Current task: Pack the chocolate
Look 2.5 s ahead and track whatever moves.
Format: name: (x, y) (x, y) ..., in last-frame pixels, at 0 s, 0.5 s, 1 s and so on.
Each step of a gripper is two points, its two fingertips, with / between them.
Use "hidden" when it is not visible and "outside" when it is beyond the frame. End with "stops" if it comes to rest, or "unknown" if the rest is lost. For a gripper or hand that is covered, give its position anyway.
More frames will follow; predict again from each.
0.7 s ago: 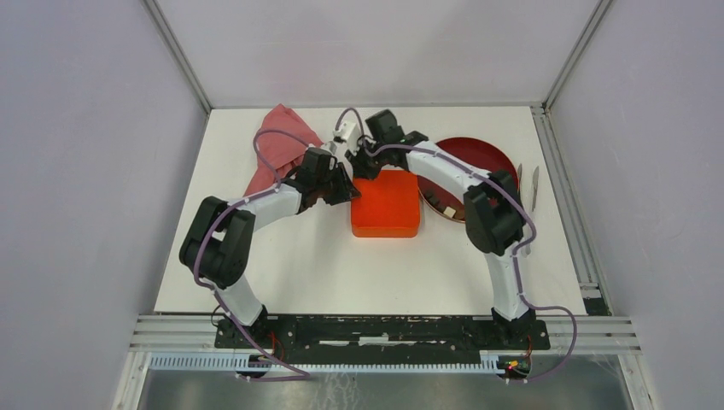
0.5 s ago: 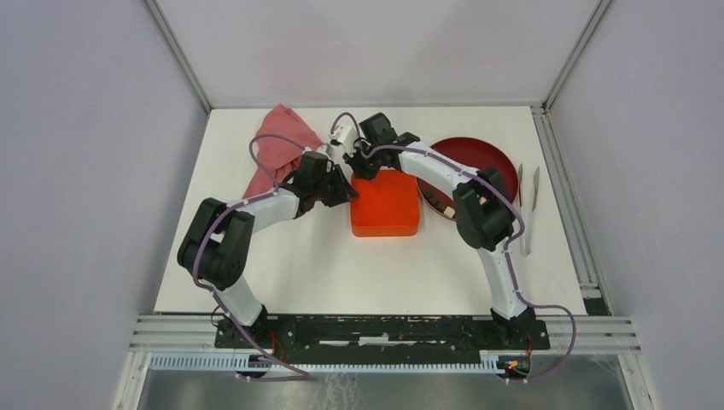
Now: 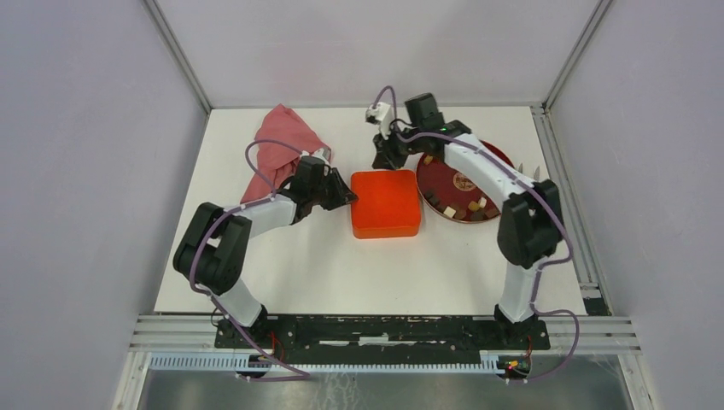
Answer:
robot's left gripper: (352, 201)/(356, 200) (341, 206)/(349, 203) (305, 124)/(328, 116) (299, 121)/(322, 115) (297, 120)/(317, 116) (305, 120)/(323, 118)
robot's right gripper: (373, 166)/(375, 163) (415, 189)/(418, 182) (460, 127)/(487, 99) (474, 99)/(511, 81) stops

